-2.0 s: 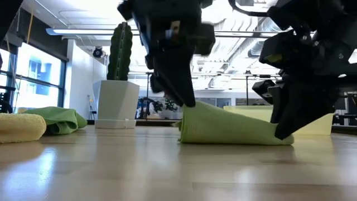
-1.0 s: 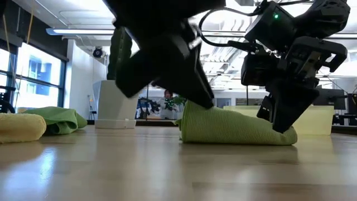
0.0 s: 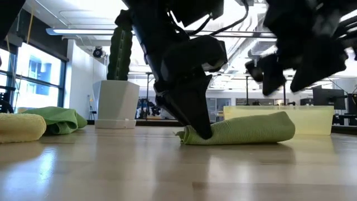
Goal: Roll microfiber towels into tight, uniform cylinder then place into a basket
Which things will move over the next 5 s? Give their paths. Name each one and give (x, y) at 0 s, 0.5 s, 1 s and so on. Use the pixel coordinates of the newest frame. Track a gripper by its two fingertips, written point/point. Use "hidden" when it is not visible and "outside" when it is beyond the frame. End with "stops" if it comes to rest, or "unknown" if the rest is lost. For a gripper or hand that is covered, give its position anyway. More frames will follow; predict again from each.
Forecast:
light green rolled towel: (240, 130) (238, 129) (232, 131) (234, 130) (234, 132) (233, 133) (230, 128) (235, 125) (237, 129) (236, 134) (235, 134)
robot's left gripper: (199, 139)/(205, 138) (201, 138)/(208, 135) (203, 138)/(209, 134) (203, 138)/(209, 134) (204, 137)/(210, 133) (209, 130)/(215, 124) (206, 108)/(210, 103) (229, 69)/(232, 68) (230, 99)/(235, 98) (219, 129)/(225, 130) (220, 130)/(225, 131)
robot's right gripper: (293, 91)/(267, 95) (274, 126)/(258, 116) (265, 137)/(251, 126) (271, 121)/(258, 113) (285, 143)/(260, 128) (272, 148)/(258, 141) (265, 146)/(264, 146) (272, 137)/(272, 137) (267, 135)/(267, 136) (267, 130)/(262, 134) (266, 101)/(245, 100)

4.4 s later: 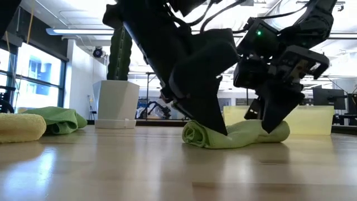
light green rolled towel: (236, 134) (235, 134) (234, 133) (233, 133) (238, 125) (254, 105) (265, 108) hidden hidden hidden hidden
robot's left gripper: (220, 125)/(225, 126) (219, 130)/(224, 131) (220, 130)/(226, 131) (221, 123)/(226, 124) (212, 90)/(217, 88) (210, 47)/(215, 43) (209, 55)/(214, 53) (204, 61)/(208, 60) (194, 71)/(198, 70) (118, 62)/(121, 60) (42, 89)/(42, 91)
robot's right gripper: (266, 134)/(263, 136) (272, 98)/(251, 101) (255, 127)/(235, 122) (248, 145)/(241, 143) (251, 137)/(251, 136) (250, 86)/(250, 86) (261, 106)/(261, 106) (256, 121)/(256, 121) (253, 110)/(255, 106) (248, 88)/(249, 90) (250, 78)/(246, 82)

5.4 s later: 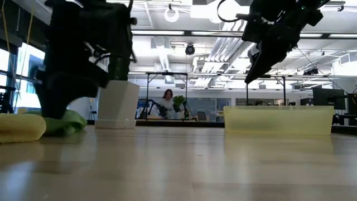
darker green microfiber towel: (53, 123) (102, 127) (147, 129) (168, 129) (183, 131) (193, 133) (194, 133) (196, 133) (208, 133) (213, 133) (204, 132)
robot's left gripper: (51, 118)/(54, 120) (129, 132)/(133, 131) (212, 85)/(216, 78) (162, 109)/(165, 108) (173, 130)/(175, 130) (183, 92)/(183, 85) (156, 115)/(165, 97) (156, 122)/(175, 99) (180, 135)/(200, 111) (157, 149)/(162, 142) (144, 152)/(146, 148)
robot's right gripper: (251, 76)/(247, 81) (251, 76)/(246, 81) (251, 76)/(246, 81) (250, 76)/(246, 81) (250, 76)/(246, 81) (248, 75)/(243, 79) (238, 66)/(236, 74) (239, 68)/(238, 75) (240, 68)/(238, 75) (264, 76)/(251, 82) (281, 90)/(258, 91)

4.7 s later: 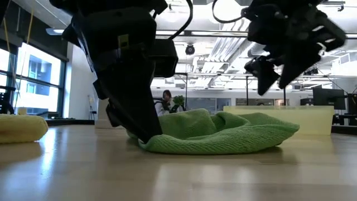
darker green microfiber towel: (212, 133) (198, 131) (184, 129) (181, 121) (177, 127) (180, 130) stops
robot's left gripper: (149, 152)/(152, 147) (132, 144)/(133, 143) (122, 134)/(124, 135) (121, 134)/(124, 134) (120, 133)/(123, 133) (144, 121)/(145, 119) (163, 115)/(166, 111) (161, 125)/(166, 121) (209, 79)/(215, 65) (172, 115)/(176, 115) (161, 130)/(166, 131)
robot's right gripper: (281, 87)/(262, 93) (295, 83)/(265, 83) (260, 113)/(238, 111) (218, 100)/(216, 88) (197, 68)/(204, 63) (221, 81)/(217, 80) (209, 105)/(207, 112) (244, 143)/(237, 144) (249, 116)/(239, 112) (214, 109)/(210, 110) (210, 126)/(201, 130)

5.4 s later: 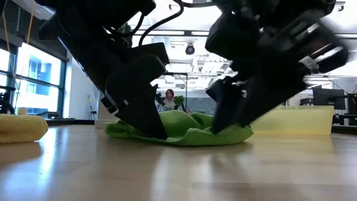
darker green microfiber towel: (180, 130) (180, 130) (181, 131) (181, 131) (182, 131) (183, 131) (189, 126) (197, 113) (205, 102) (205, 101) (205, 87)
robot's left gripper: (161, 131)/(167, 131) (162, 131)/(168, 131) (162, 131)/(168, 131) (162, 131)/(168, 132) (165, 130)/(171, 130) (167, 129)/(173, 129) (186, 111)/(192, 108) (217, 45)/(223, 39) (221, 31)/(227, 26) (202, 66)/(208, 65) (177, 90)/(180, 91)
robot's right gripper: (238, 124)/(215, 130) (224, 138)/(211, 138) (302, 134)/(251, 138) (260, 137)/(227, 126) (231, 124)/(214, 116) (231, 143)/(217, 134) (224, 136)/(224, 135) (228, 55)/(228, 55) (238, 53)/(238, 53) (237, 51)/(237, 51) (238, 14)/(238, 14)

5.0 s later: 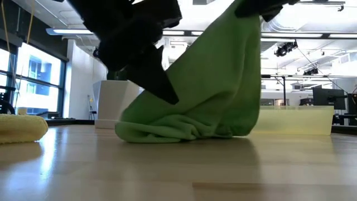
darker green microfiber towel: (205, 87) (208, 89) (205, 86) (199, 79) (196, 69) (193, 59) (192, 56) (193, 66) (198, 85) (207, 111) (209, 126)
robot's left gripper: (177, 90)/(180, 91) (154, 103)/(154, 107) (140, 109)/(140, 110) (140, 44)/(140, 44) outside outside outside outside (109, 5)/(109, 5) (112, 46)/(112, 46) (140, 88)/(140, 88)
robot's right gripper: (238, 14)/(238, 14) (241, 19)/(241, 19) (242, 20)/(242, 20) outside outside outside outside (233, 12)/(233, 12) (290, 7)/(290, 7) (296, 71)/(296, 71) (286, 91)/(286, 91)

